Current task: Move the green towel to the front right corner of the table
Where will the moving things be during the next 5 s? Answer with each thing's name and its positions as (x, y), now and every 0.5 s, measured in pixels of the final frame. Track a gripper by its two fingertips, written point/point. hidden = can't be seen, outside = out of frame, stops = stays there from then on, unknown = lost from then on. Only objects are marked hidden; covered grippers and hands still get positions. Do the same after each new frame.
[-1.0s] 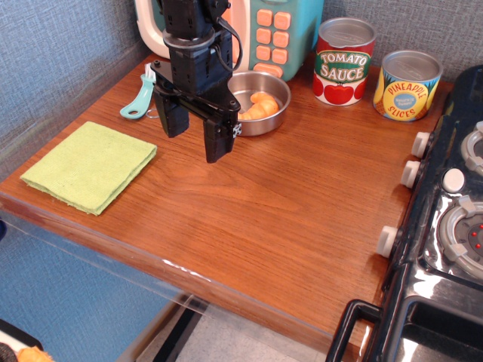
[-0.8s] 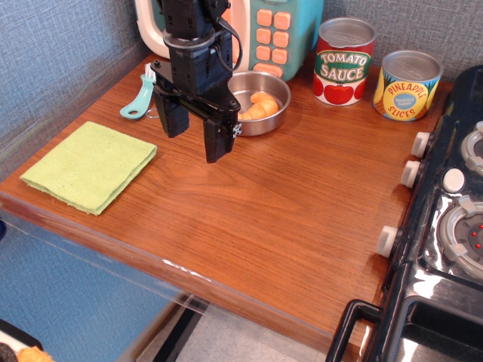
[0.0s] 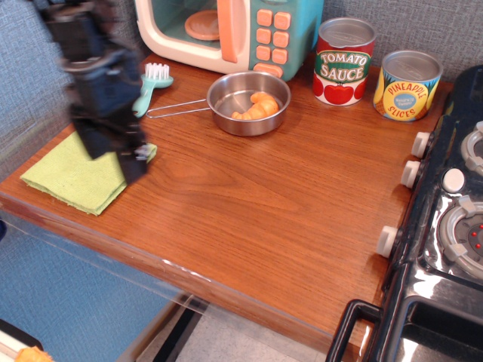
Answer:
green towel: (90, 167) (90, 167) (90, 167) (90, 167) (90, 167) (101, 170) (159, 186) (256, 222) (301, 247) (299, 264) (298, 268)
black robot gripper: (96, 157)/(134, 182) (58, 154)/(91, 177) (45, 151)/(79, 172) (56, 154)/(90, 173) (60, 158)/(94, 179) (71, 163)/(105, 182) (125, 176)/(165, 198) (216, 211)/(263, 234) (258, 238)/(312, 261) (254, 211)/(317, 236) (224, 194)/(288, 225)

